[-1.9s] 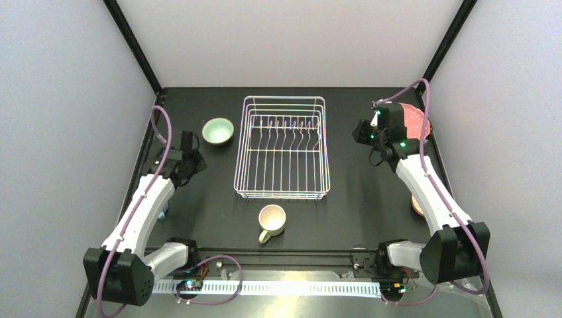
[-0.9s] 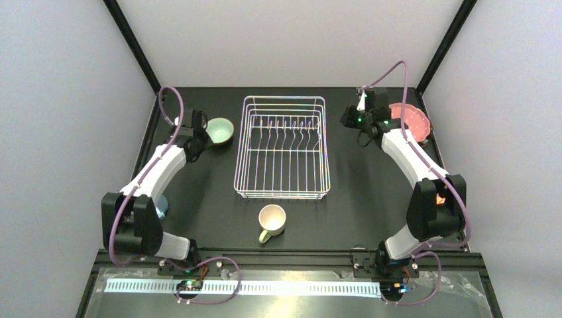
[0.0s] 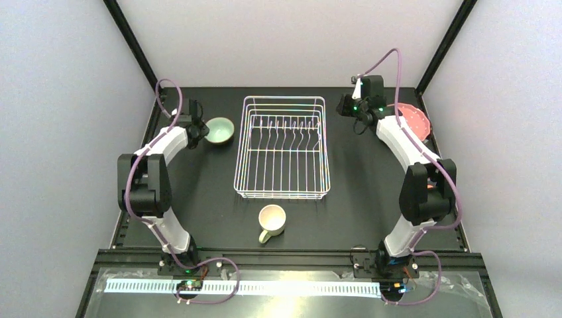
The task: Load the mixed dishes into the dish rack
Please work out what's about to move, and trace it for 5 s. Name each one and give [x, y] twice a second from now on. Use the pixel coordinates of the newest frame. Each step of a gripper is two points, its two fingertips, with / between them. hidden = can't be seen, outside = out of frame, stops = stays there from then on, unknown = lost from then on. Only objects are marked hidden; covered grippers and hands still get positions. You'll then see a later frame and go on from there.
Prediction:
light green bowl: [218, 132] [218, 132] [218, 132] [218, 132] [217, 132] [215, 131] [210, 133] stops
left gripper: [205, 127]/[208, 134] [207, 125]/[209, 133] [208, 125]/[210, 133] [209, 125]/[210, 133] [210, 126]/[210, 133] [209, 126]/[208, 133] [206, 128]/[202, 134] [198, 134]/[198, 140] stops
right gripper: [339, 105]/[337, 113] [338, 106]/[336, 114] [338, 106]/[337, 114] [339, 105]/[337, 113] [339, 105]/[337, 112] [339, 105]/[337, 112] [337, 105]/[335, 113] [330, 113]/[328, 121] [324, 122]/[322, 130] [319, 131]/[318, 138] [318, 134]/[317, 141]

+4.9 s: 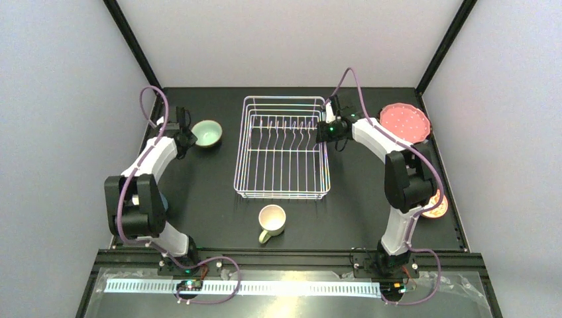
light green bowl: [206, 134] [206, 134] [206, 134] [200, 139] [194, 144] [190, 148] stops
left gripper: [194, 135]/[195, 142] [198, 133]/[197, 140] [202, 134]/[198, 141] [197, 138]/[193, 144] [192, 142]/[188, 148] [188, 145]/[184, 151] [188, 141]/[184, 148] [187, 136]/[183, 144] [194, 130]/[189, 139] [202, 123]/[195, 133] [218, 110]/[210, 119]
right gripper: [318, 134]/[317, 141] [316, 134]/[317, 141] [315, 134]/[318, 141] [315, 132]/[318, 139] [315, 130]/[318, 136] [315, 128]/[318, 134] [314, 130]/[318, 136] [313, 126]/[318, 133] [311, 120]/[315, 128] [308, 115]/[313, 122] [306, 113]/[311, 120]

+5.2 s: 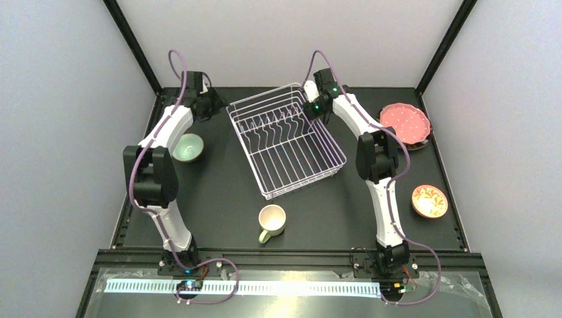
white wire dish rack: [286, 141] [286, 141] [286, 141] [286, 141] [286, 141] [286, 141] [287, 140] [287, 142] [287, 144] [287, 141] [294, 127]
left gripper: [227, 104]/[219, 112] [239, 105]/[233, 112] [237, 106]/[231, 112] [232, 108]/[226, 114] [233, 114]/[230, 121] [239, 114]/[235, 121] [238, 114]/[234, 121] [238, 115]/[234, 122] [238, 116]/[234, 124] [237, 118]/[234, 126] [243, 119]/[239, 127]
right gripper: [306, 113]/[310, 120] [305, 113]/[309, 120] [304, 113]/[308, 120] [303, 113]/[307, 120] [303, 113]/[308, 120] [304, 113]/[308, 120] [304, 112]/[309, 119] [304, 108]/[308, 115] [309, 102]/[313, 109] [321, 100]/[324, 108] [332, 110]/[336, 118]

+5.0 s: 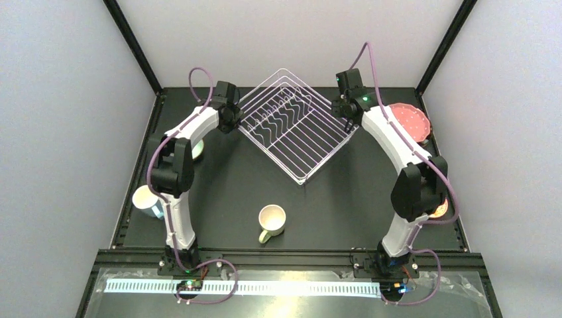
left gripper: [243, 119]/[239, 127] [239, 123]/[234, 131] [241, 126]/[236, 134] [240, 128]/[234, 136] [239, 130]/[233, 138] [236, 129]/[230, 137] stops
right gripper: [332, 110]/[336, 118] [339, 117]/[343, 124] [339, 131]/[343, 138] [337, 134]/[342, 141] [335, 136]/[340, 143] [332, 133]/[337, 140] [332, 128]/[336, 134] [330, 121]/[335, 127] [328, 120]/[333, 126] stops

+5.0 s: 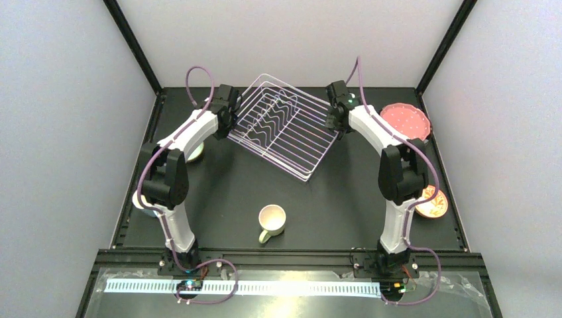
left gripper: [234, 127]/[227, 135] [232, 131]/[226, 140] [231, 134]/[225, 143] [229, 133]/[223, 142] [228, 132]/[222, 141] [228, 131]/[223, 140] [228, 131]/[223, 140] [243, 126]/[239, 134] [269, 117]/[267, 124] [294, 108]/[294, 114] [306, 108]/[307, 114]
right gripper: [326, 123]/[331, 129] [325, 119]/[331, 125] [325, 115]/[330, 122] [327, 114]/[332, 121] [328, 113]/[334, 119] [328, 115]/[333, 121] [328, 108]/[333, 114] [344, 109]/[348, 116] [369, 118]/[373, 126] [395, 126]/[398, 136] [408, 129]/[411, 140]

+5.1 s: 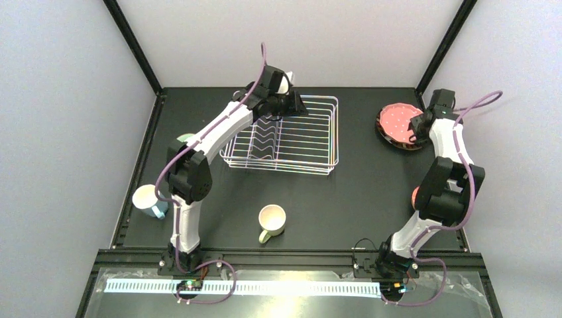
left gripper: [306, 110]/[307, 115] [306, 114]/[307, 119] [303, 122]/[302, 127] [301, 124]/[301, 129] [299, 125]/[299, 130] [297, 126]/[297, 131] [296, 124]/[296, 129] [295, 122]/[295, 127] [296, 122]/[296, 127] [304, 119]/[304, 123] [328, 105]/[328, 110]
right gripper: [409, 128]/[412, 140] [411, 129]/[413, 141] [420, 108]/[421, 118] [418, 106]/[421, 115] [417, 104]/[420, 112] stops

